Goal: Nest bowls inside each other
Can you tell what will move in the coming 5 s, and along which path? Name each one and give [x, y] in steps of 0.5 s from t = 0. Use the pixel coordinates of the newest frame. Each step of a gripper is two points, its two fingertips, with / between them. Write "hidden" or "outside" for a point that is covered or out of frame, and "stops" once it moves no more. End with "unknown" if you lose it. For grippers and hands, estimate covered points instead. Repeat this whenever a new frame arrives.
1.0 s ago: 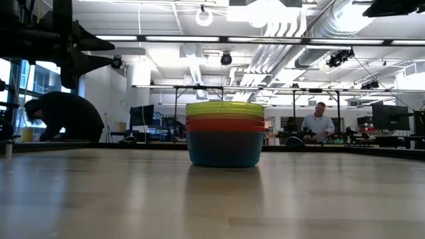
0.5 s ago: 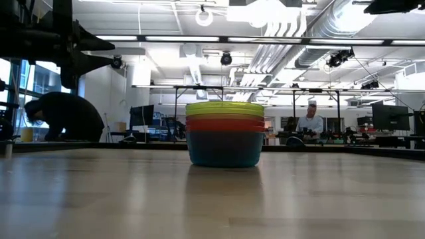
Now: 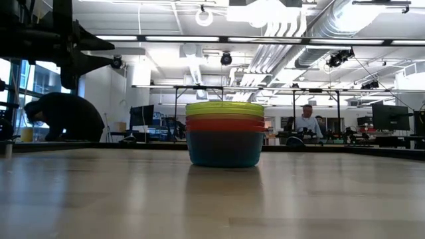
robot's left gripper: [113, 60]/[115, 48] [113, 61]/[115, 49] [114, 62]/[115, 49] [113, 63]/[115, 51] [112, 64]/[115, 52] [112, 64]/[115, 52] [114, 61]/[115, 49] [114, 52]/[110, 39] [113, 54]/[107, 41] [113, 55]/[107, 43] [111, 61]/[102, 50]
robot's right gripper: outside outside outside outside outside outside outside outside [350, 2]/[346, 6] [348, 8]/[345, 11] [340, 28]/[337, 31]

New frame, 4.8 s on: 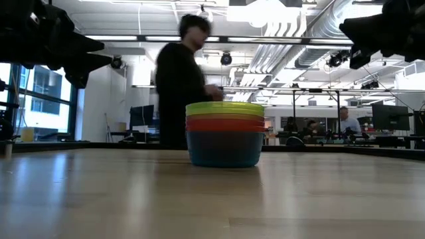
robot's left gripper: [112, 60]/[105, 47] [110, 65]/[100, 55] [109, 56]/[98, 45] [106, 35]/[92, 21] [113, 44]/[105, 33] [113, 48]/[104, 41] stops
robot's right gripper: [343, 22]/[340, 25] [339, 41]/[336, 44] [339, 56]/[336, 59] [347, 48]/[343, 50] [343, 53]/[339, 54] stops

